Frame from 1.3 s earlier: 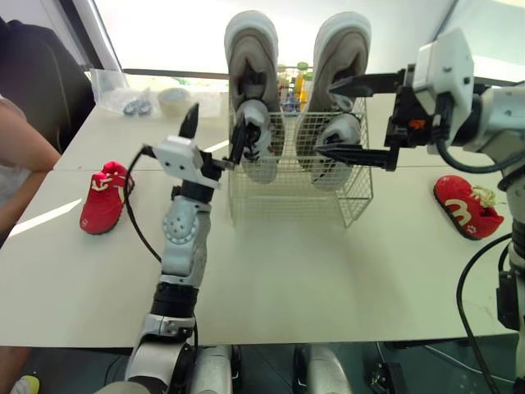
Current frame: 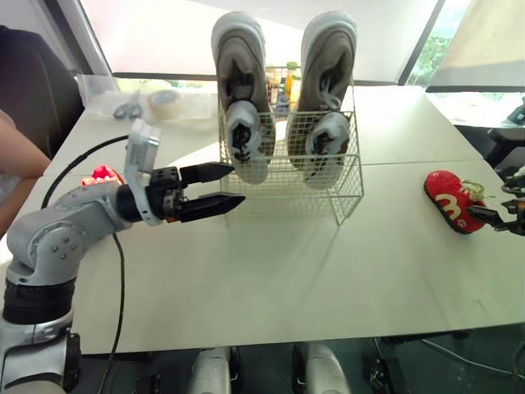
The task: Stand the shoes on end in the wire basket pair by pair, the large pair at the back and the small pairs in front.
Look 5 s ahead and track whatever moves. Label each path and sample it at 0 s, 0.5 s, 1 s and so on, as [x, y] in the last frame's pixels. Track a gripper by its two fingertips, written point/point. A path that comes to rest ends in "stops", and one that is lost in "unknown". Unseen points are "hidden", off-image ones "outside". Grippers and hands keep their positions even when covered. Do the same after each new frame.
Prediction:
small red shoe with yellow laces: [457, 202] [452, 197] [427, 120] [342, 101] [281, 130] [281, 115] [275, 66] [281, 64] [274, 76] [335, 149] [326, 172]
left gripper: [235, 167]/[246, 197] [238, 159]/[251, 191] [233, 126]/[244, 145] [237, 105]/[246, 108] [244, 112]/[253, 111] [241, 111]/[249, 108] [232, 78]/[237, 70] [241, 80]/[246, 71] [249, 103]/[256, 99] [217, 120]/[226, 127] [222, 124]/[233, 132]
right gripper: [501, 188]/[466, 209] [482, 186]/[458, 206] [453, 122]/[438, 141] [378, 102]/[367, 126] [325, 119]/[316, 148] [349, 77]/[326, 140] [313, 105]/[305, 114] [289, 54]/[279, 51] [291, 64]/[281, 71] [349, 133]/[345, 149] [336, 156]/[332, 172]

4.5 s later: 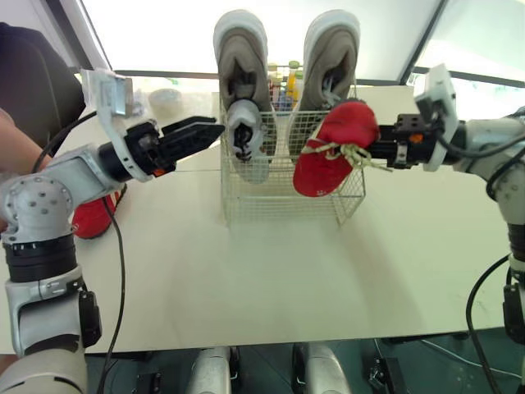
small red shoe with yellow laces: [335, 149] [326, 172] [336, 174] [341, 175] stops
small red shoe with yellow laces: [100, 200] [100, 200] [100, 200] [100, 200] [100, 200] [108, 197] [173, 125] [235, 99] [255, 133] [259, 157] [254, 171]
left gripper: [217, 120]/[226, 127] [222, 124]/[233, 132] [198, 137]/[213, 146] [151, 152]/[163, 158] [89, 168]/[94, 171] [102, 179]/[105, 190] [157, 110]/[164, 120] [210, 81]/[221, 85] [232, 118]/[245, 122] [238, 149]/[253, 150] [202, 162]/[249, 169]
right gripper: [349, 133]/[345, 149] [336, 156]/[332, 172] [371, 145]/[360, 180] [364, 128]/[352, 177] [329, 107]/[322, 167] [335, 107]/[326, 167] [337, 107]/[327, 164] [328, 104]/[319, 160] [320, 102]/[312, 157] [317, 102]/[310, 157] [311, 101]/[303, 157]

